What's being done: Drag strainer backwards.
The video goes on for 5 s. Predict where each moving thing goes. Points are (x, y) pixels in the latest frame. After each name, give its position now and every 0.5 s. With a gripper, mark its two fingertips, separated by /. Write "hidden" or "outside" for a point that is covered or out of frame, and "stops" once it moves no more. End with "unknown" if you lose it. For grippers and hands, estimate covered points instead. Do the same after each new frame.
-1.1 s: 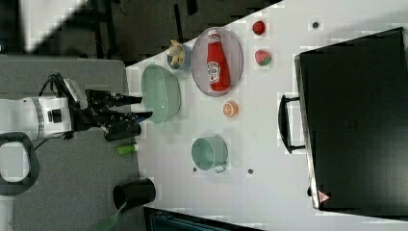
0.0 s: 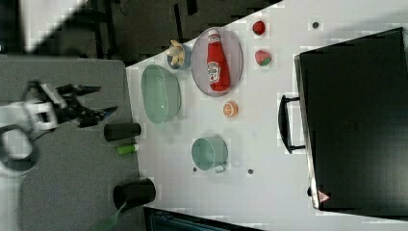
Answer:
green oval strainer: (161, 94) (161, 94) (161, 94) (161, 94) (162, 100) (163, 108) (164, 119) (166, 129) (167, 140) (169, 152) (170, 163)
black robot gripper: (101, 88)/(117, 108) (124, 91)/(134, 111) (146, 93)/(151, 114) (166, 96)/(165, 118) (167, 102)/(166, 123) (168, 110)/(167, 132) (170, 122)/(168, 144) (172, 133)/(170, 155) (173, 145)/(171, 167) (174, 157)/(173, 179) (174, 168)/(173, 190)

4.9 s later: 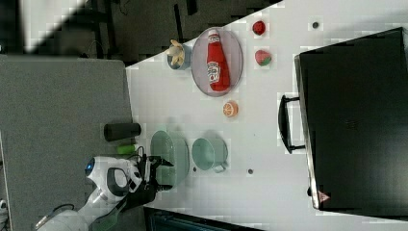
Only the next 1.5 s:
green oval strainer: (170, 160) (170, 169) (171, 171) (171, 172)
black robot gripper: (173, 165)/(172, 187) (169, 169)/(168, 192) (140, 146)/(142, 170) (111, 122)/(116, 148)

